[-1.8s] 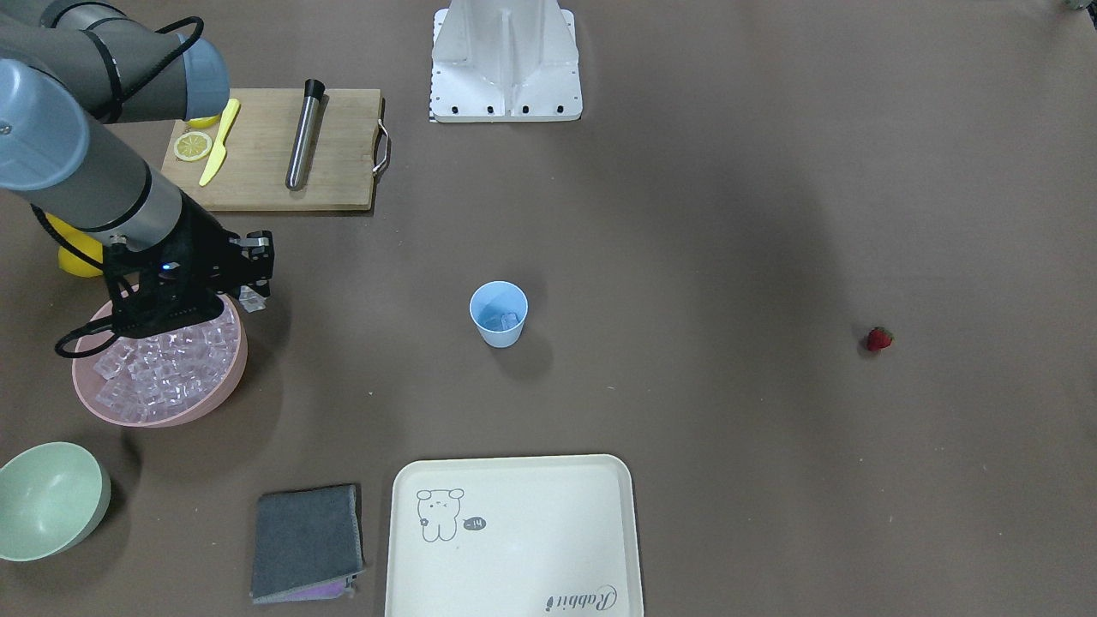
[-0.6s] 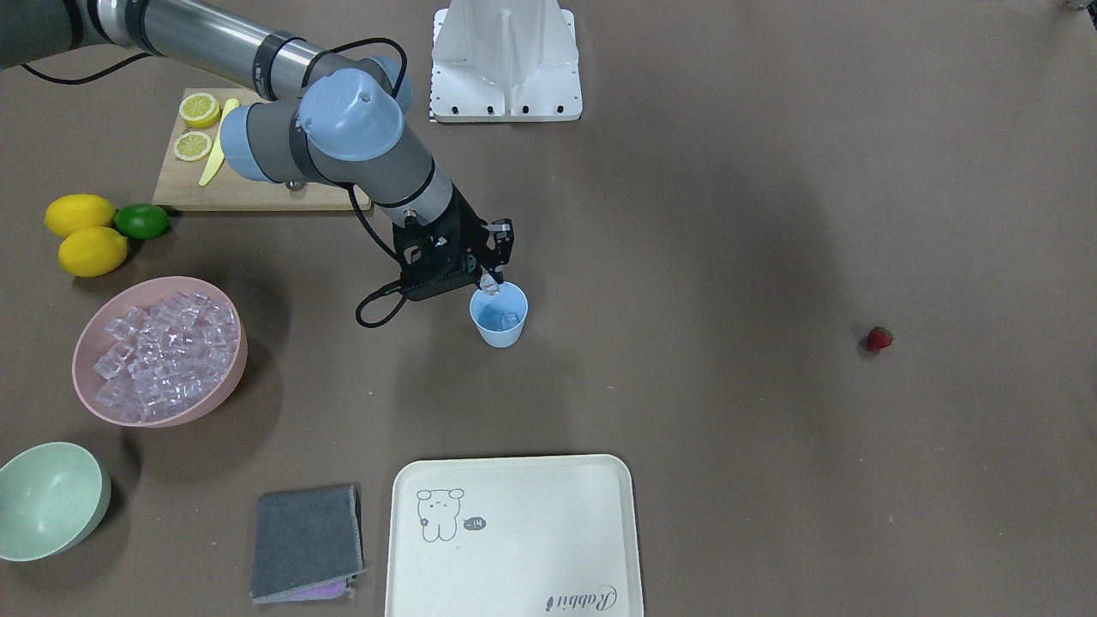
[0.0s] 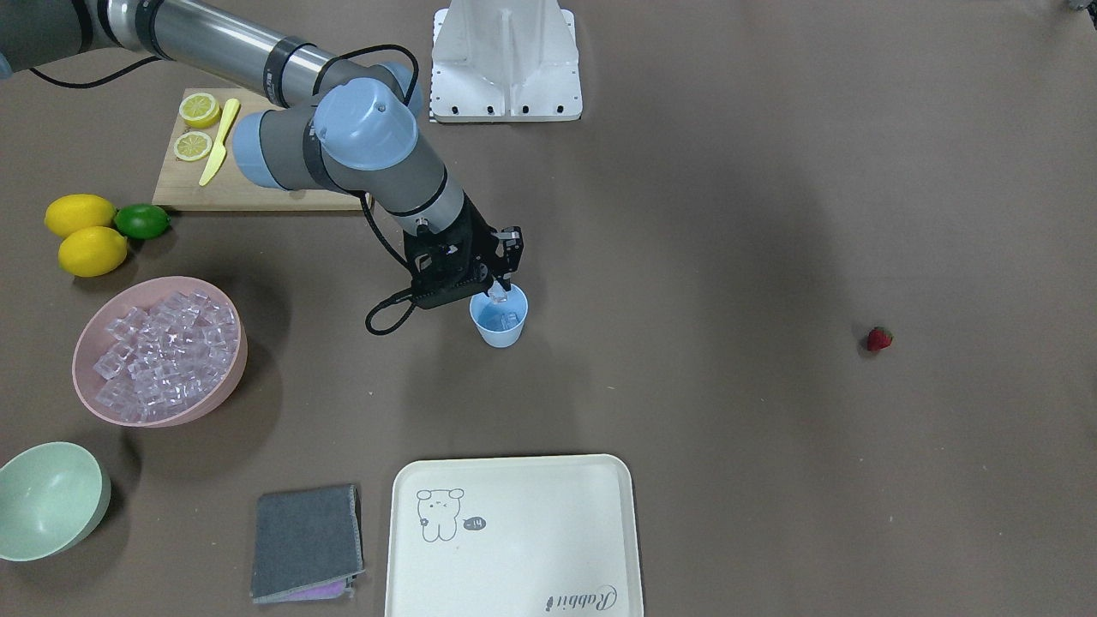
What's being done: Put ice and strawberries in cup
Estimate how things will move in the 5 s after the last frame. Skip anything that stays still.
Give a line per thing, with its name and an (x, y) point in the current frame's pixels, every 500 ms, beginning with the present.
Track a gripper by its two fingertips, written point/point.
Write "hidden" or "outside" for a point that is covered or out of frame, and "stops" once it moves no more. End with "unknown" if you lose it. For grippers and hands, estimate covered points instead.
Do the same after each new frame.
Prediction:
clear ice cube: (497, 291) (498, 308) (499, 319) stops
robot's left gripper: outside outside outside outside outside/(1060, 325) (966, 320)/(900, 308) (916, 320)/(855, 309) (916, 328)/(857, 318) (905, 339)/(853, 329) (893, 338)/(860, 332) (895, 339)/(875, 335)
robot's right gripper: (505, 290)/(491, 294) (509, 297)/(481, 306) (513, 296)/(451, 314) (443, 314)/(378, 332) (259, 352)/(190, 375) (141, 363)/(70, 386) (137, 364)/(65, 387) (142, 363)/(70, 387) stops

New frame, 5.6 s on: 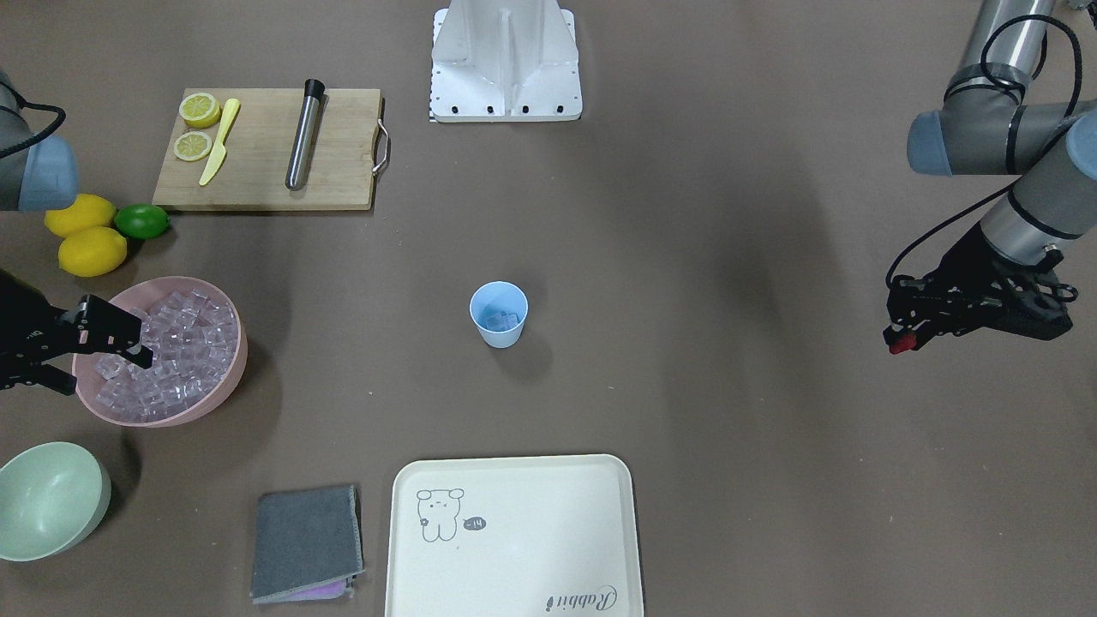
red strawberry: (902, 341) (724, 311) (559, 284) (532, 294) (506, 304) (498, 312) stops
robot's left gripper: (865, 327)/(843, 323) (644, 289)/(622, 287) (539, 293)/(517, 291) (506, 300)/(484, 298) (502, 292)/(480, 290) (535, 293)/(477, 285) (620, 328)/(551, 315) (826, 384)/(746, 360) (1039, 369)/(953, 352) outside outside
robot's right gripper: (147, 362)/(76, 386) (145, 364)/(73, 387) (145, 364)/(73, 387) (143, 364)/(72, 387) (142, 364)/(70, 387) (138, 365)/(66, 387) (112, 369)/(38, 390) outside outside outside outside

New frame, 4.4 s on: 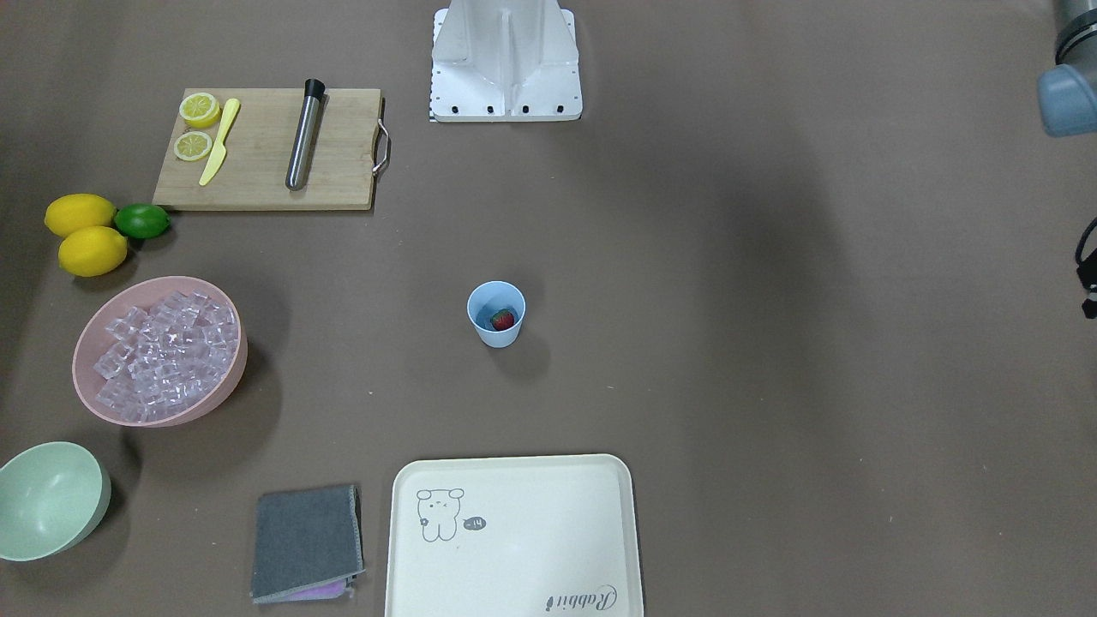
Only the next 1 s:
robot's left gripper: outside/(1092, 308) outside outside

